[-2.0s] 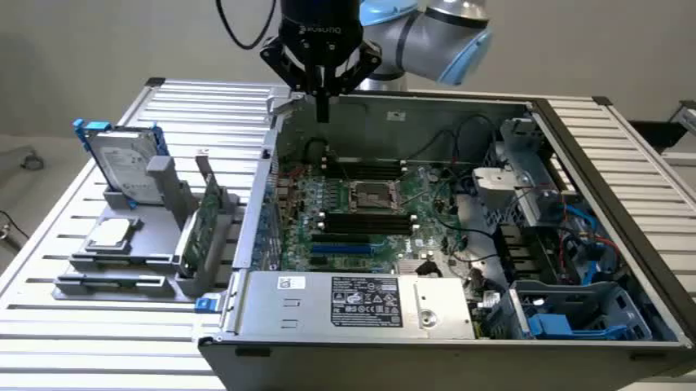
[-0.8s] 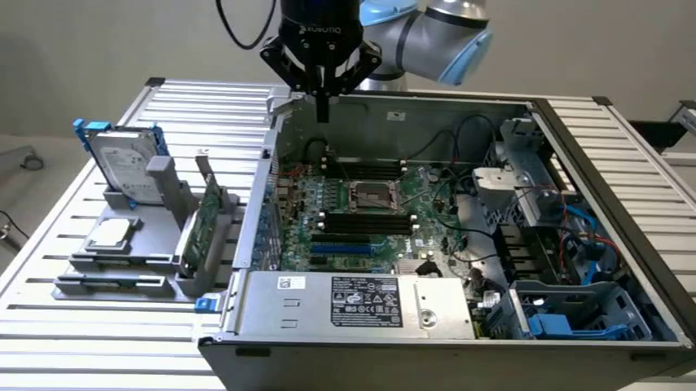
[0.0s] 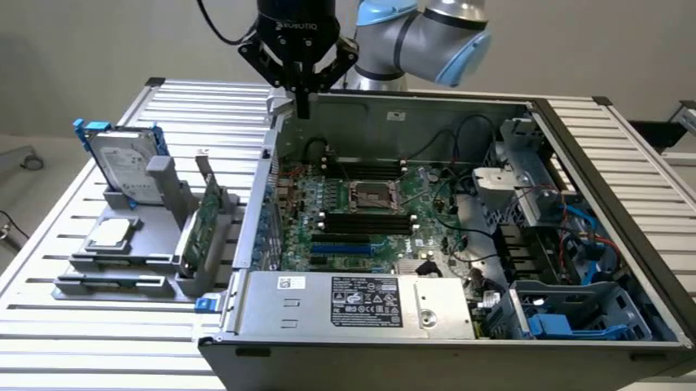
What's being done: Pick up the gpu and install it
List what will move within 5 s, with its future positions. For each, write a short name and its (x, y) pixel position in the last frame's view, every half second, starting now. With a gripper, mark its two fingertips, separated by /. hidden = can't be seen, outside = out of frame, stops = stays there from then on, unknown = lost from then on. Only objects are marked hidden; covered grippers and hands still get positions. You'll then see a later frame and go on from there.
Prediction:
gripper: (304, 114)/(303, 114) (287, 111)/(286, 111) (269, 110)/(269, 110) (252, 108)/(251, 108) (235, 108)/(234, 108) (218, 107)/(217, 107) (202, 105)/(201, 105) (186, 105)/(185, 105) (181, 106)/(180, 106) (179, 106)/(179, 106) (175, 111)/(175, 111)

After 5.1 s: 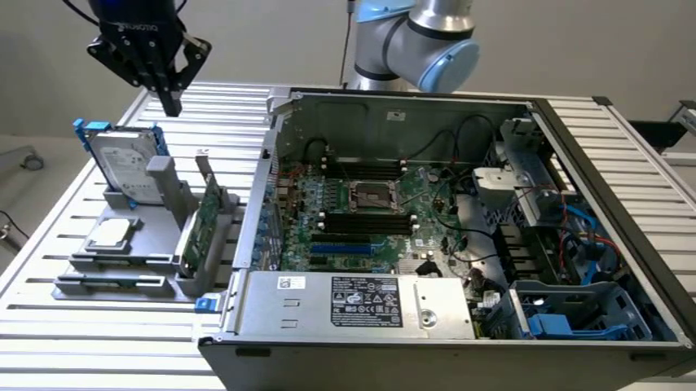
gripper: (174, 112)/(174, 112) (170, 122)/(169, 122) (170, 128)/(170, 128) (176, 132)/(175, 132) (178, 136)/(177, 136) (177, 136)/(177, 136) (177, 136)/(177, 136) (177, 136)/(177, 136) (185, 137)/(170, 136) (189, 139)/(167, 138) (189, 144)/(167, 144)

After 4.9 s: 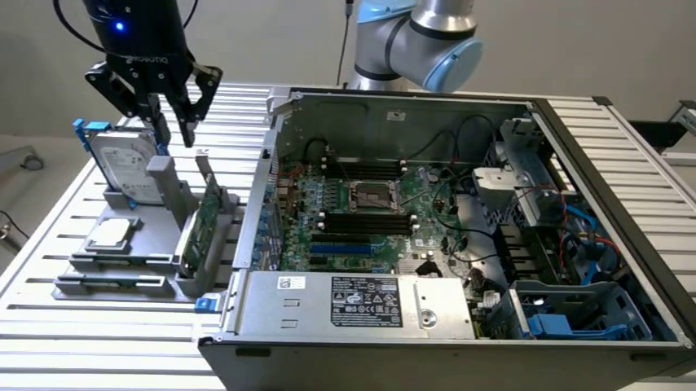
gripper: (189, 143)/(167, 143) (188, 149)/(167, 148) (188, 154)/(166, 154) (188, 159)/(166, 159) (188, 166)/(167, 165) (188, 175)/(167, 175) (187, 186)/(166, 186) (187, 197)/(165, 197) (186, 207)/(165, 207) (187, 215)/(166, 215) (192, 219)/(171, 219)

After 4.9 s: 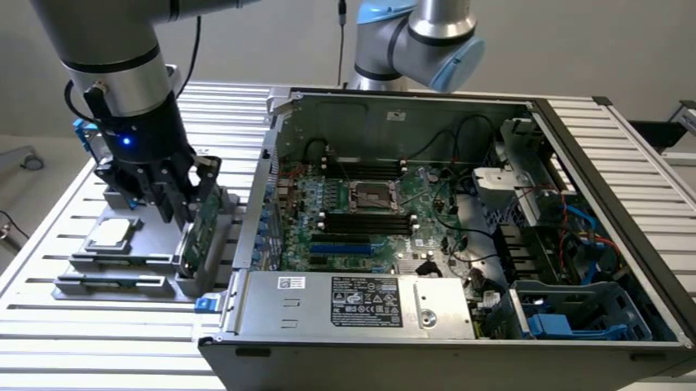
gripper: (191, 218)/(170, 218) (194, 222)/(174, 223) (197, 226)/(177, 226) (199, 227)/(179, 227) (201, 225)/(181, 226) stops

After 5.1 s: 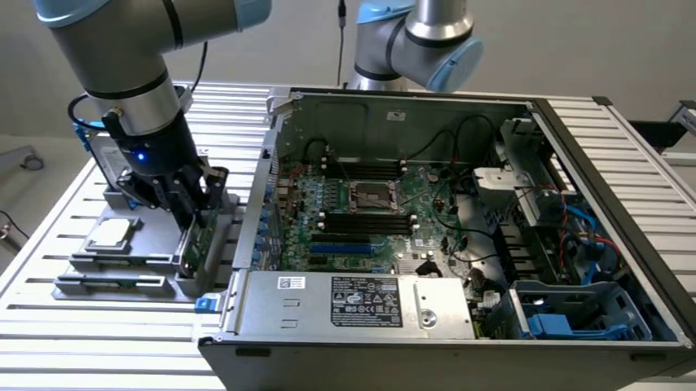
green graphics card: (199, 226) (199, 226) (199, 226) (199, 226) (199, 226) (198, 225) (197, 222) (196, 219) (194, 213) (191, 206) (189, 199)
gripper: (204, 223)/(185, 224) (201, 224)/(189, 224) (201, 224)/(189, 224) (201, 224)/(189, 224) (201, 223)/(189, 223) (201, 221)/(189, 221) (201, 217)/(189, 217) (200, 213)/(188, 213) (199, 208)/(187, 208) (197, 202)/(184, 202) (193, 192)/(181, 192)

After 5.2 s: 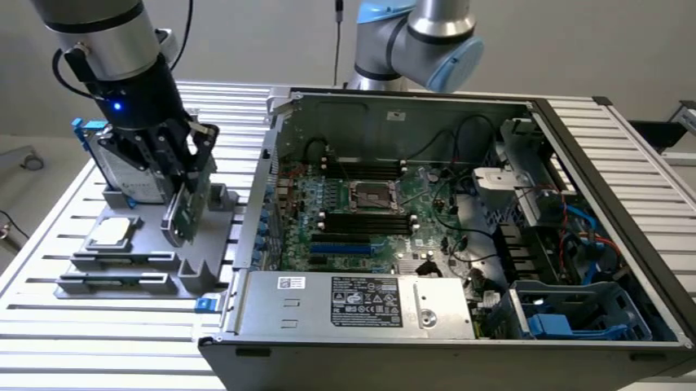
green graphics card: (188, 197) (188, 185) (189, 173) (189, 162) (202, 152) (215, 142) (228, 131) (241, 121) (259, 120) (281, 126) (303, 131)
gripper: (192, 188)/(179, 188) (187, 175)/(174, 175) (187, 162)/(174, 162) (194, 148)/(180, 148) (206, 133)/(191, 133) (217, 118)/(201, 117) (230, 103)/(214, 102) (247, 96)/(231, 95) (268, 98)/(252, 97) (290, 100)/(274, 99) (312, 107)/(297, 106)

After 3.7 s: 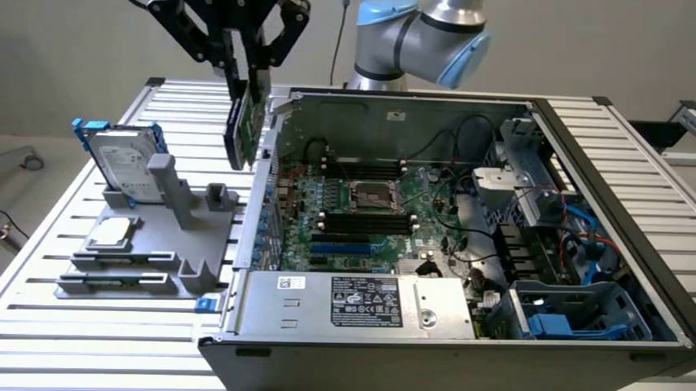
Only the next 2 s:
green graphics card: (246, 117) (268, 122) (290, 128) (312, 133) (334, 138)
gripper: (256, 97)/(240, 96) (277, 99)/(261, 98) (299, 102)/(283, 101) (321, 110)/(306, 109) (342, 118)/(327, 117)

